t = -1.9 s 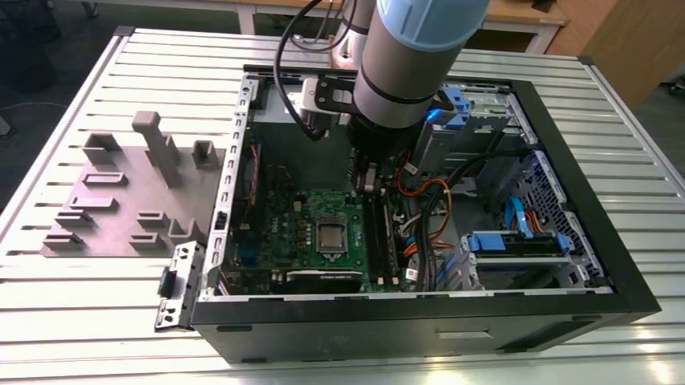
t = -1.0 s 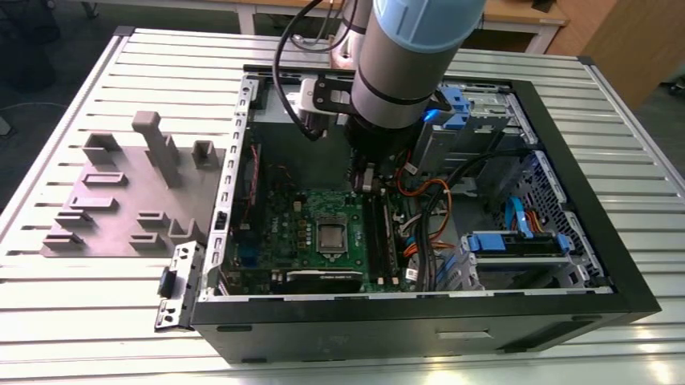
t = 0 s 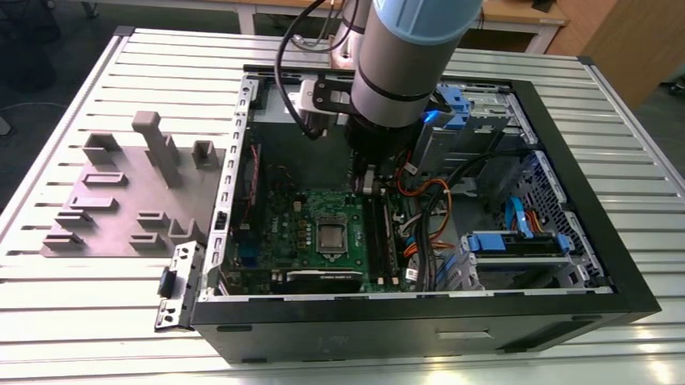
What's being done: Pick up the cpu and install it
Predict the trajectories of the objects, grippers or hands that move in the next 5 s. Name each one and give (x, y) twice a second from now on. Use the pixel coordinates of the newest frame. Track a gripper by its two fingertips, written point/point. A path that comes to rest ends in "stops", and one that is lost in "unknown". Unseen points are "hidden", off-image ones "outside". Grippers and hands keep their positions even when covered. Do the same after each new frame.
gripper: (360, 187)/(360, 187) (360, 188)/(360, 188) (360, 190)/(360, 190) (360, 193)/(360, 193) (361, 197)/(360, 198) (361, 201)/(361, 202) (361, 203)/(361, 204) stops

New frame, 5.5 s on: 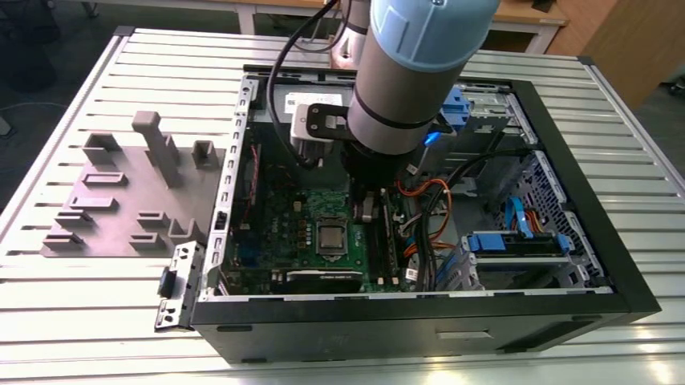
gripper: (357, 210)/(357, 210) (358, 215)/(358, 215) (358, 221)/(358, 221) (358, 225)/(358, 225) (358, 227)/(358, 228) (360, 228)/(360, 229) (360, 229)/(360, 229) (360, 232)/(360, 232) (360, 234)/(360, 235) stops

